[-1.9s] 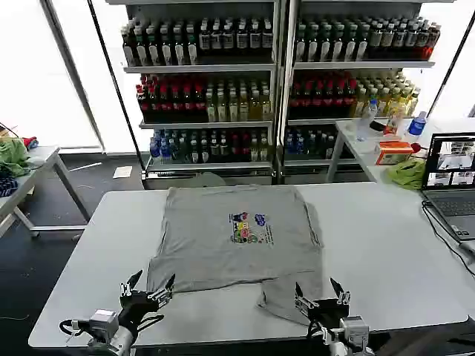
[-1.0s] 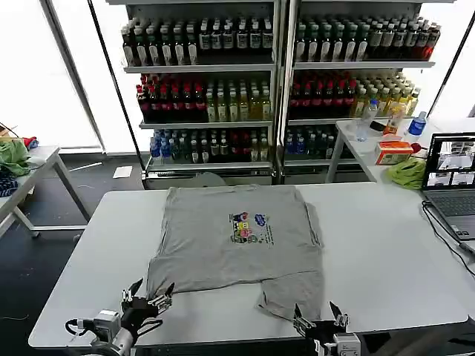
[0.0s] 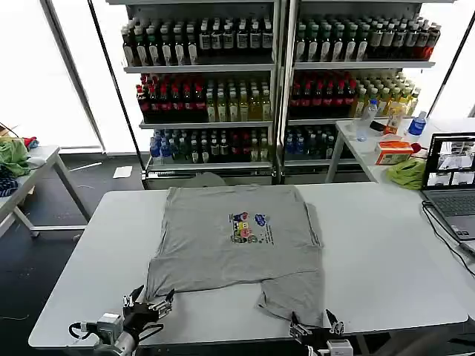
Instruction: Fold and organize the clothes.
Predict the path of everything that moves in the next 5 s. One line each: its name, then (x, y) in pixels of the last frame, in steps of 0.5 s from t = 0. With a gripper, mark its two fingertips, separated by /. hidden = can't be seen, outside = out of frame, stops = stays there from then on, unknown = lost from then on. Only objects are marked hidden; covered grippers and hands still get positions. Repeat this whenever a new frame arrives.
gray printed T-shirt: (240, 242) (240, 242) (240, 242) (240, 240) (239, 231) (237, 223) (236, 219) stops
robot's left gripper: (148, 287)/(174, 289) (162, 290)/(162, 290) (167, 290)/(167, 290) (170, 278)/(170, 278) (170, 257)/(170, 257) (170, 240)/(170, 240) (168, 228)/(168, 228) (171, 229)/(176, 229) (159, 226)/(182, 227) (155, 229)/(178, 231) (150, 233)/(174, 234)
robot's right gripper: (293, 312)/(322, 309) (307, 311)/(307, 311) (309, 305)/(309, 305) (314, 280)/(314, 280) (319, 248)/(319, 248) (311, 218)/(311, 218) (301, 196)/(301, 196) (292, 197)/(292, 197) (278, 197)/(300, 197) (285, 200)/(308, 202) (301, 217)/(326, 217)

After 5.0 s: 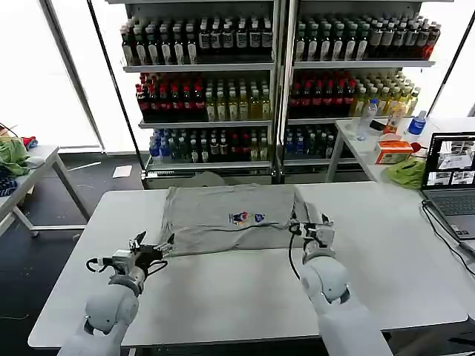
gray printed T-shirt: (237, 219) (237, 219) (237, 219) (238, 220) (239, 220) (239, 221) (241, 225) (245, 235) (247, 251) (248, 263) (249, 268)
robot's left gripper: (150, 233)/(174, 234) (151, 238)/(175, 240) (148, 241)/(172, 243) (147, 244)/(171, 246) (163, 252)/(163, 252) (168, 256)/(168, 256) (168, 258)/(168, 258) (161, 264)/(162, 264) (157, 283)/(158, 283) (154, 297)/(154, 297) (141, 301)/(170, 305)
robot's right gripper: (301, 217)/(326, 217) (312, 233)/(337, 233) (311, 236)/(336, 237) (307, 239)/(331, 240) (316, 244)/(316, 244) (315, 247)/(315, 247) (319, 247)/(319, 247) (333, 255)/(333, 255) (340, 283)/(340, 283) (342, 297)/(343, 297) (332, 297)/(363, 298)

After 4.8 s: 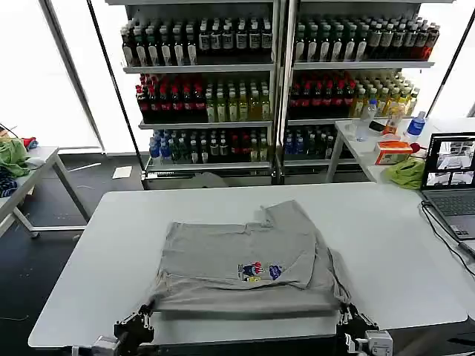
robot's left gripper: (140, 300)/(169, 305) (142, 294)/(172, 299) (133, 251)/(162, 257) (155, 216)/(180, 223) (166, 211)/(187, 216) (166, 216)/(187, 219) (162, 219)/(182, 223) (162, 221)/(182, 224) (177, 226)/(177, 226) (182, 227)/(182, 227) (183, 224)/(183, 224)
robot's right gripper: (329, 301)/(360, 301) (336, 284)/(367, 285) (325, 233)/(353, 233) (294, 184)/(318, 181) (292, 180)/(313, 178) (294, 192)/(314, 190) (290, 197)/(310, 195) (288, 201)/(307, 199) (296, 205)/(296, 205) stops

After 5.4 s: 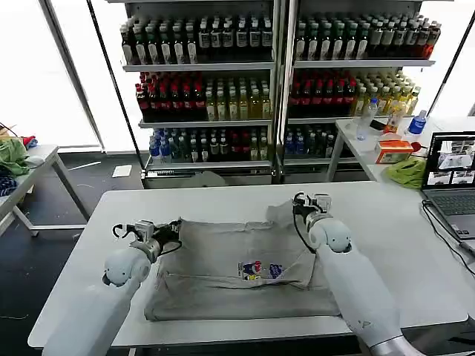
gray printed T-shirt: (249, 269) (250, 268) (250, 270) (249, 278) (249, 285) stops
robot's left gripper: (181, 221)/(181, 221) (179, 221)/(179, 221) (172, 229)/(172, 229) (170, 244)/(170, 244) (175, 259)/(176, 259) (175, 265)/(176, 265) (162, 264)/(186, 270) (157, 256)/(181, 261) (153, 261)/(178, 263) (158, 267)/(182, 267) (159, 272)/(183, 272)
robot's right gripper: (298, 196)/(298, 196) (308, 189)/(308, 189) (316, 201)/(316, 201) (320, 230)/(320, 230) (324, 257)/(324, 257) (330, 267)/(330, 267) (318, 272)/(344, 273) (327, 252)/(355, 254) (330, 232)/(359, 234) stops

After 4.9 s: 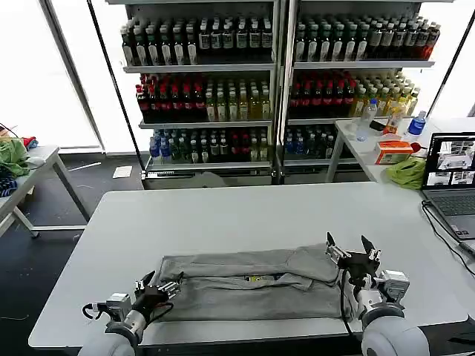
gray printed T-shirt: (249, 286) (249, 286) (250, 286) (239, 285) (160, 274) (94, 266) (113, 268) (132, 269) (141, 270) stops
robot's left gripper: (159, 272)/(183, 272) (171, 274)/(172, 274) (173, 275)/(173, 275) (161, 268)/(161, 268) (84, 243)/(84, 243) (21, 232)/(21, 232) (81, 238)/(81, 238) (136, 246)/(136, 246) (166, 247)/(166, 247) (173, 252)/(197, 257) (185, 246)/(208, 247)
robot's right gripper: (329, 231)/(358, 234) (330, 230)/(360, 232) (331, 227)/(360, 229) (331, 226)/(360, 228) (331, 224)/(360, 226) (331, 225)/(361, 228) (335, 231)/(365, 235) (340, 237)/(370, 242) (339, 243)/(369, 248) (336, 245)/(366, 250) (334, 244)/(363, 249)

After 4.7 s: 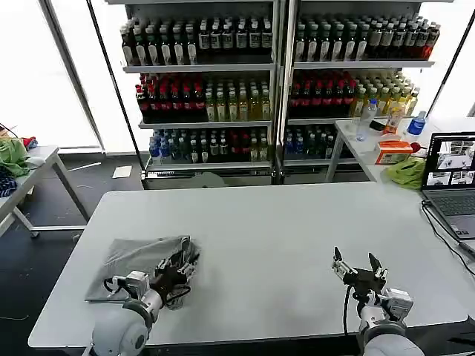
gray printed T-shirt: (142, 271) (142, 271) (142, 271) (142, 271) (142, 271) (142, 271) (129, 269) (97, 265) (65, 261) (78, 256) (111, 252)
robot's left gripper: (180, 253)/(203, 257) (173, 236)/(196, 236) (131, 234)/(155, 230) (110, 247)/(134, 241) (100, 260)/(124, 254) (114, 263)/(115, 263) (120, 264)/(120, 264) (105, 258)/(105, 258) (38, 240)/(38, 240) (42, 236)/(42, 236) (137, 236)/(137, 236)
robot's right gripper: (336, 247)/(366, 251) (332, 241)/(361, 245) (329, 239)/(358, 243) (328, 240)/(357, 243) (328, 240)/(357, 244) (328, 240)/(357, 243) (327, 241)/(356, 244) (329, 238)/(357, 241) (326, 238)/(355, 241) (331, 239)/(360, 242) (335, 243)/(364, 248)

